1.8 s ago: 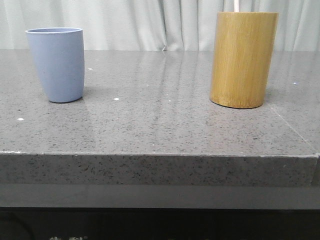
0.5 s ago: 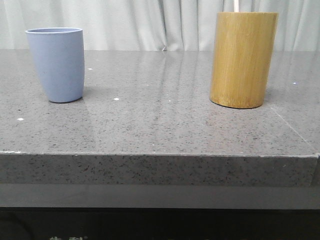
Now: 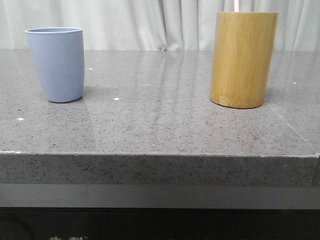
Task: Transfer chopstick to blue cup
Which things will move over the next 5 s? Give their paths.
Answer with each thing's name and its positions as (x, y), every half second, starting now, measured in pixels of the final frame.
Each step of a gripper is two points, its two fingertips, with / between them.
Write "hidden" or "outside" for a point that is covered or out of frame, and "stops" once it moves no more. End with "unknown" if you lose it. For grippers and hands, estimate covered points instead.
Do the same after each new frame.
blue cup: (58, 64) (58, 64) (58, 64) (58, 64) (58, 64) (58, 64) (60, 63) (100, 42) (147, 40) (157, 49) (163, 60)
black gripper: outside outside outside outside outside (51, 18)/(95, 22) (71, 55)/(97, 59) (112, 31)/(130, 34) (160, 28)/(175, 30) (171, 39)/(185, 41) (175, 43)/(189, 45)

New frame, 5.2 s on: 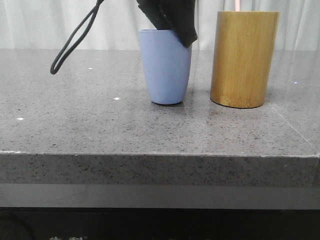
pink chopstick: (238, 30) (238, 30) (238, 30) (238, 30) (238, 30) (238, 30) (238, 30) (242, 23) (253, 7) hidden (160, 21)
black gripper: (177, 44)/(190, 46) (168, 11)/(191, 12) outside outside outside outside outside outside outside outside outside

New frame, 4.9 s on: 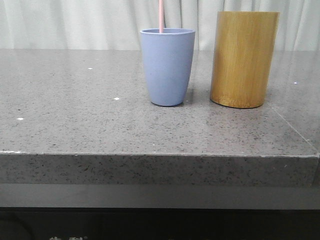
pink chopstick: (161, 18) (155, 28) stops

